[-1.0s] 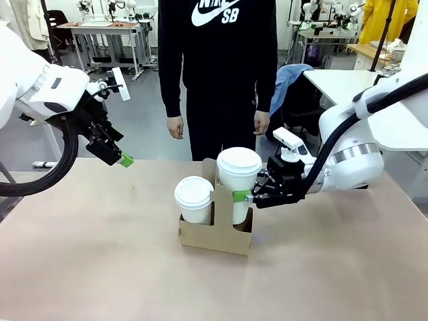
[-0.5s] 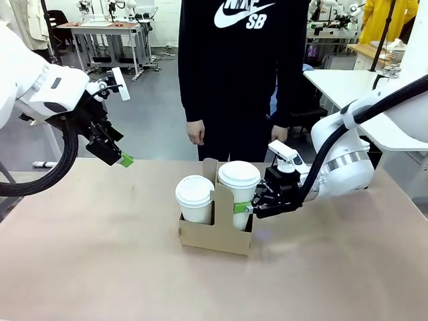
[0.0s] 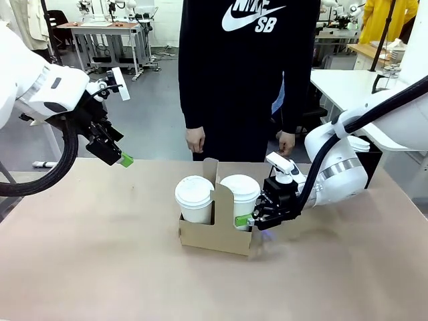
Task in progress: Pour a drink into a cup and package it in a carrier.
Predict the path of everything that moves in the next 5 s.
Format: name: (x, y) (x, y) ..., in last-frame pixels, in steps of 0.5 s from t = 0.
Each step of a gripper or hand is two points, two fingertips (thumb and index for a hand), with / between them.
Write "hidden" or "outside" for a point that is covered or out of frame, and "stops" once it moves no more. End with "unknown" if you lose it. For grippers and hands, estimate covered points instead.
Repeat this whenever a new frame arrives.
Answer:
white lidded paper cup: (238, 209) (240, 211) (241, 213) (241, 213) (241, 213) (241, 213) (241, 213) (241, 213) (253, 181) (265, 149) (272, 130)
white lidded paper cup: (196, 205) (197, 205) (199, 204) (199, 204) (199, 204) (199, 204) (199, 204) (199, 204) (217, 174) (235, 144) (266, 120)
brown cardboard cup carrier: (216, 214) (216, 214) (217, 214) (217, 214) (217, 214) (217, 214) (217, 214) (217, 214) (232, 183) (247, 153) (275, 128)
hand on the left: (202, 148)/(199, 152) (190, 156)/(187, 161) (178, 164)/(174, 169) (190, 162)/(186, 167) (202, 160)/(198, 165) (207, 159)/(203, 163) (207, 158)/(203, 162) (227, 138)/(226, 143) (244, 123)/(245, 127) (260, 108)/(265, 112) (289, 93)/(295, 97)
hand on the right: (280, 150)/(280, 154) (273, 152)/(272, 157) (266, 154)/(263, 159) (271, 155)/(269, 160) (277, 157)/(274, 161) (279, 158)/(276, 161) (280, 159)/(278, 162) (278, 156)/(274, 160) outside outside outside
robot's right gripper: (220, 203)/(233, 220) (221, 203)/(237, 224) (231, 195)/(246, 218) (258, 187)/(271, 208) (321, 181)/(319, 196) (344, 174)/(332, 186) stops

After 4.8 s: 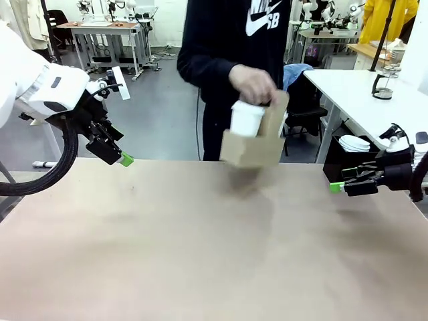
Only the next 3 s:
white lidded paper cup: (245, 126) (297, 111) (348, 96) (389, 84) stops
brown cardboard cup carrier: (255, 134) (305, 117) (355, 100) (395, 86) stops
hand on the left: (270, 98)/(276, 102) (317, 86)/(323, 89) (365, 74)/(370, 76) (397, 70)/(400, 72) (368, 96)/(360, 104) outside outside

